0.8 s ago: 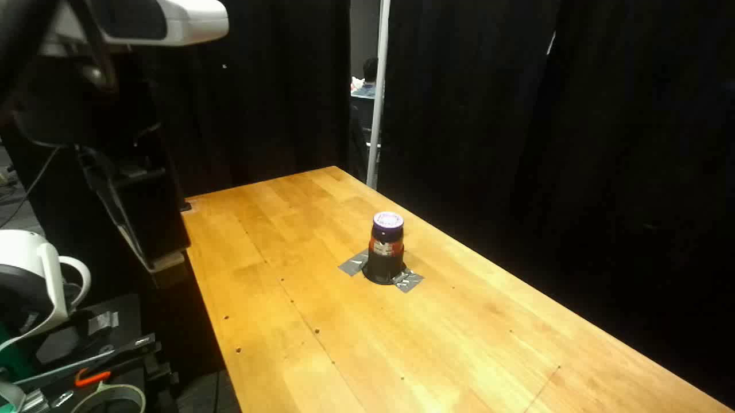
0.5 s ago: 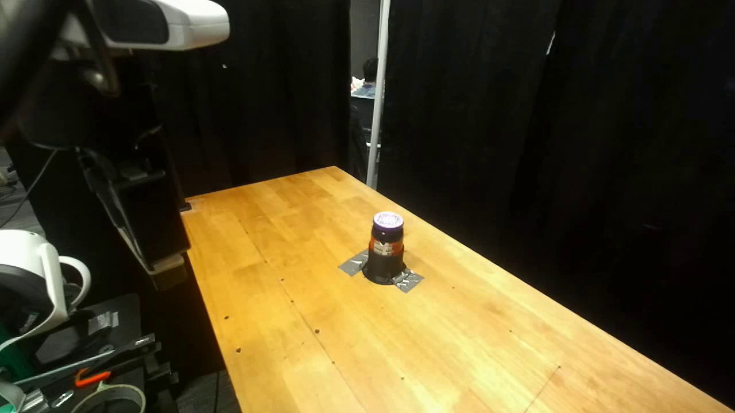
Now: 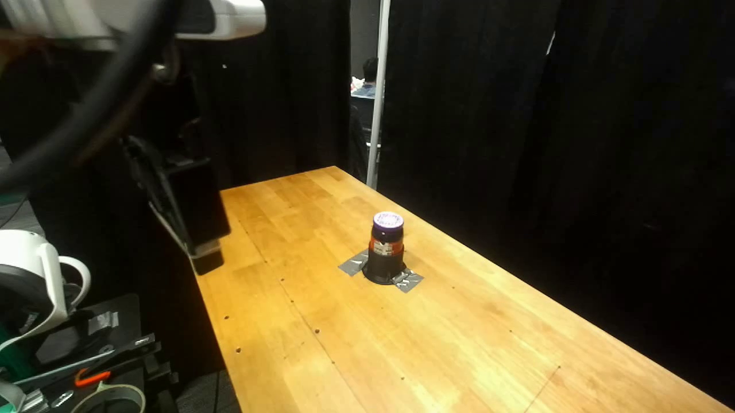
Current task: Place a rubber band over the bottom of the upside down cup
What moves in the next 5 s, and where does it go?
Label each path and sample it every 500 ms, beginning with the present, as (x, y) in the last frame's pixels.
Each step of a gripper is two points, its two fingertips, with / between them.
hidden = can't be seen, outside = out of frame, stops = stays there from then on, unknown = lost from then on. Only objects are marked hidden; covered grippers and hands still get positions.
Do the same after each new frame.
thin rubber band: (186, 236) (299, 215) (350, 213) (395, 213) (406, 212) (405, 216) (393, 226) (388, 231) (386, 235) (384, 239) (382, 244)
gripper: (211, 269)/(174, 225) (325, 247)/(282, 211) (387, 231)/(348, 205) (412, 229)/(379, 209) (431, 222)/(399, 204) (422, 232)/(391, 213) (404, 245)/(376, 224) (401, 251)/(372, 230) (399, 253)/(368, 233) (390, 262)/(359, 241) (391, 270)/(366, 255)

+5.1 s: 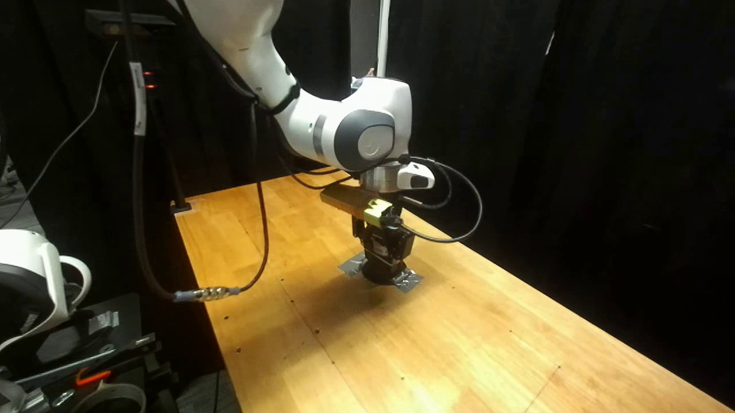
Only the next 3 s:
gripper: (392, 270)/(369, 257) (384, 277)/(378, 275) (413, 260)/(406, 259) (367, 274)/(361, 273) (359, 260)/(353, 260) (375, 232)/(370, 233) (385, 261)/(371, 261)

